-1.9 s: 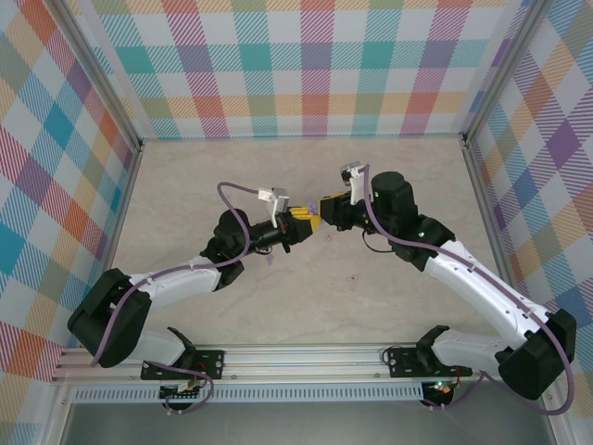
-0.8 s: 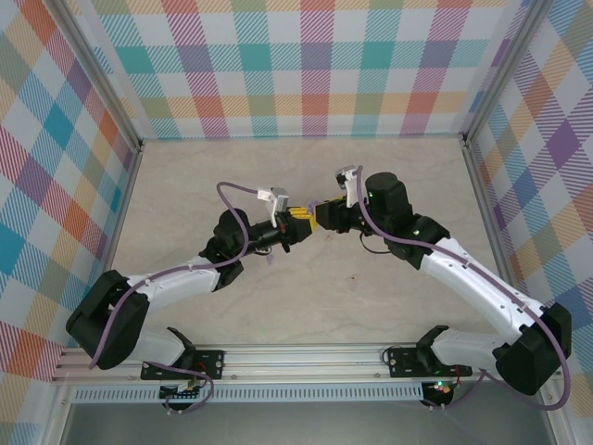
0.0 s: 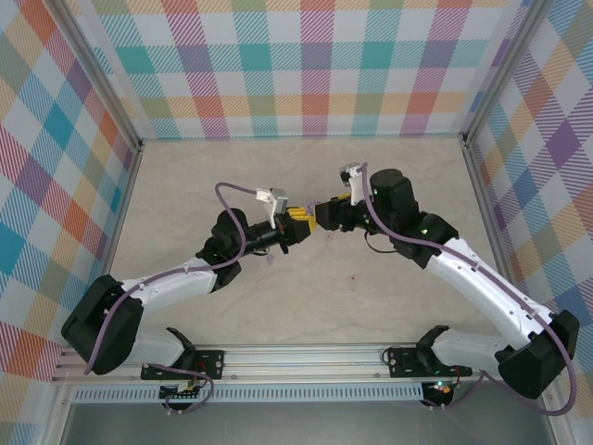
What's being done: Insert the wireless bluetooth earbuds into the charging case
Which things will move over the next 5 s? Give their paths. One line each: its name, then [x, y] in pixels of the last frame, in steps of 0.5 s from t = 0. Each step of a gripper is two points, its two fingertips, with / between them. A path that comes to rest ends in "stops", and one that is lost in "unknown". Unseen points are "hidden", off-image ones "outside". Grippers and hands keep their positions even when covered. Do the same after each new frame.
purple charging case: [311, 212] [310, 215] [306, 217] [304, 219] [303, 220] [303, 220] [303, 220] [302, 220] [302, 220] [300, 226] [303, 225]
purple earbud: hidden [346, 231] [349, 219] hidden [349, 219] [349, 219] [349, 219] [349, 219] [350, 219] hidden hidden
robot's left gripper: [314, 215]/[317, 219] [312, 218]/[315, 221] [303, 221]/[306, 224] [301, 223]/[304, 226] [301, 223]/[304, 227] [301, 223]/[303, 227] [301, 223]/[303, 227] [300, 223]/[303, 227] [300, 224]/[303, 228] [298, 229]/[301, 233] [301, 229]/[304, 233]
robot's right gripper: [314, 208]/[330, 202] [330, 206]/[348, 203] [353, 222]/[368, 225] [343, 222]/[355, 224] [343, 220]/[355, 222] [341, 214]/[352, 216] [342, 217]/[352, 218] [343, 218]/[351, 218] [344, 217]/[349, 217] [346, 206]/[351, 205] [333, 192]/[339, 190]

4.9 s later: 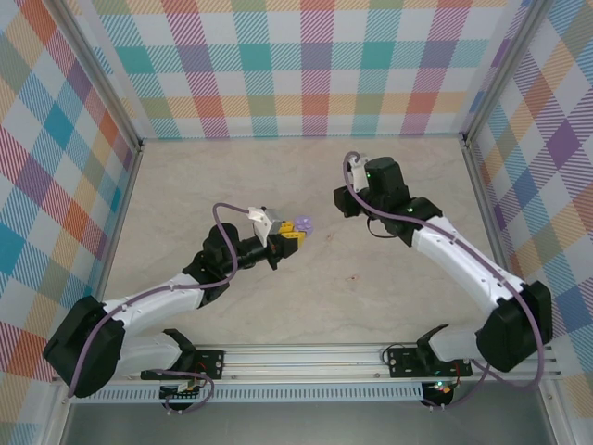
purple charging case: [302, 225] [308, 222] [309, 219] [310, 216] [311, 213] [311, 213] [311, 213] [309, 213] [308, 212] [293, 219] [286, 222]
purple earbud: hidden hidden hidden hidden [317, 206] [314, 208] [311, 208] [309, 208] [308, 207] [292, 213] [286, 215]
robot's left gripper: [300, 230]/[303, 234] [305, 226]/[308, 230] [311, 218]/[313, 222] [313, 215]/[316, 219] [313, 216]/[316, 220] [313, 216]/[316, 220] [313, 217]/[316, 221] [313, 217]/[316, 221] [308, 215]/[311, 218] [290, 221]/[293, 226] [283, 227]/[285, 232]
robot's right gripper: [336, 194]/[341, 192] [321, 199]/[326, 196] [317, 204]/[323, 201] [316, 205]/[322, 201] [316, 205]/[322, 201] [314, 208]/[320, 204] [310, 211]/[319, 205] [307, 212]/[321, 203] [331, 199]/[350, 193] [324, 222]/[339, 223] [278, 240]/[292, 240]

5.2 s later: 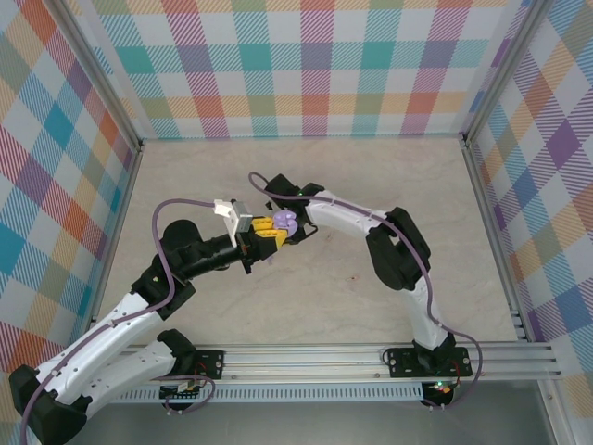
purple earbud: [270, 259] [270, 259] [272, 259] [288, 258] [310, 257] [315, 257] [317, 258] [317, 257] [316, 257] [316, 257] [322, 255]
robot's right gripper: [268, 245]/[280, 244] [265, 254]/[276, 252] [266, 258]/[276, 255] [276, 257]/[284, 255] [311, 254]/[319, 252] [310, 254]/[321, 252] [311, 259]/[321, 257] [311, 256]/[322, 254] stops

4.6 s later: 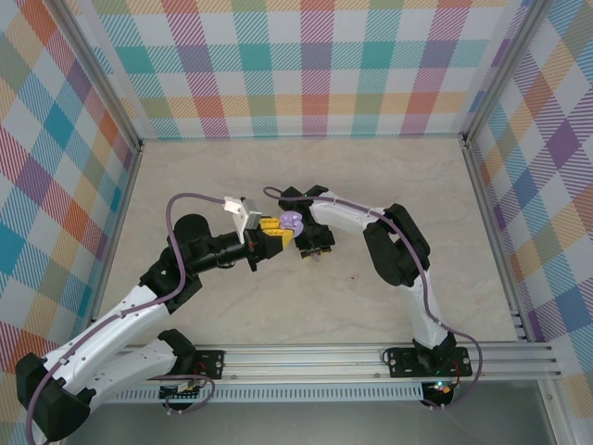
purple charging case: [291, 223] [293, 222] [294, 220] [295, 220] [294, 223] [294, 223] [302, 220] [306, 214] stops
purple earbud: [291, 217] [293, 216] [294, 214] [295, 214] [293, 217] [293, 218] [300, 216] [304, 210] stops
purple earbud: [316, 257] [323, 255] [330, 253] [334, 247] [330, 226] [323, 204] [311, 200] [302, 204] stops
robot's left gripper: [288, 227]/[291, 232] [288, 227]/[291, 232] [291, 228]/[294, 232] [294, 221]/[298, 224] [291, 226]/[295, 229] [292, 226]/[295, 229] [300, 224]/[303, 228] [304, 217]/[306, 221] stops
robot's right gripper: [309, 256]/[320, 253] [311, 255]/[318, 254] [317, 252]/[324, 253] [332, 241]/[338, 243] [328, 218]/[333, 220] [323, 197]/[327, 199] [310, 193]/[313, 194] [302, 197]/[305, 197] stops

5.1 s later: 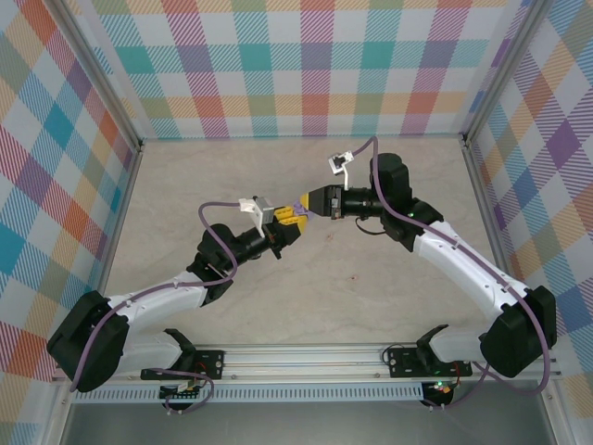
purple charging case: [303, 210] [303, 210] [303, 210] [303, 210] [304, 213] [309, 215] [315, 217] [319, 217] [321, 216] [322, 215] [319, 197]
purple earbud: [301, 207] [301, 207] [301, 207] [301, 207] [303, 208] [309, 210] [315, 211] [319, 211] [320, 212] hidden hidden
purple earbud: [301, 207] [302, 208] [302, 210] [302, 211] [304, 214] [309, 217] [315, 219] [319, 218] [321, 217] hidden hidden
robot's left gripper: [302, 213]/[305, 217] [302, 214]/[305, 217] [301, 214]/[305, 218] [301, 214]/[305, 218] [303, 217]/[306, 221] [307, 221]/[309, 225] [313, 221]/[315, 226] [317, 221]/[318, 226] [318, 219]/[320, 224] [321, 218]/[323, 223] [320, 199]/[323, 201]
robot's right gripper: [300, 201]/[304, 200] [300, 202]/[303, 201] [301, 203]/[306, 202] [301, 203]/[307, 202] [307, 203]/[317, 201] [331, 200]/[337, 199] [324, 207]/[326, 207] [323, 208]/[325, 207] [326, 207]/[328, 205] [331, 207]/[333, 205] [341, 207]/[345, 205]

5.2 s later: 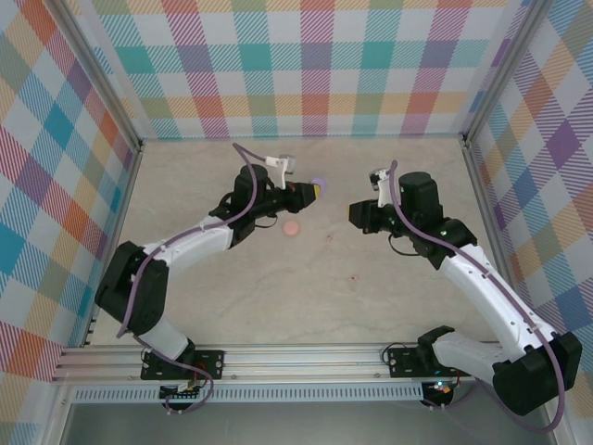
robot's left gripper: [313, 188]/[317, 189] [317, 181]/[321, 180] [316, 188]/[320, 187] [314, 194]/[319, 192] [297, 194]/[311, 190] [274, 196]/[293, 196] [281, 207]/[294, 209] [284, 216]/[288, 216] [279, 230]/[283, 231] [278, 238]/[283, 238] [280, 240]/[285, 240]
robot's right gripper: [347, 209]/[351, 209] [347, 216]/[353, 215] [346, 221]/[352, 220] [346, 224]/[352, 223] [346, 225]/[353, 224] [348, 228]/[355, 227] [340, 236]/[347, 236] [335, 239]/[342, 239] [322, 241]/[330, 241] [305, 247]/[308, 247] [304, 240]/[306, 241]

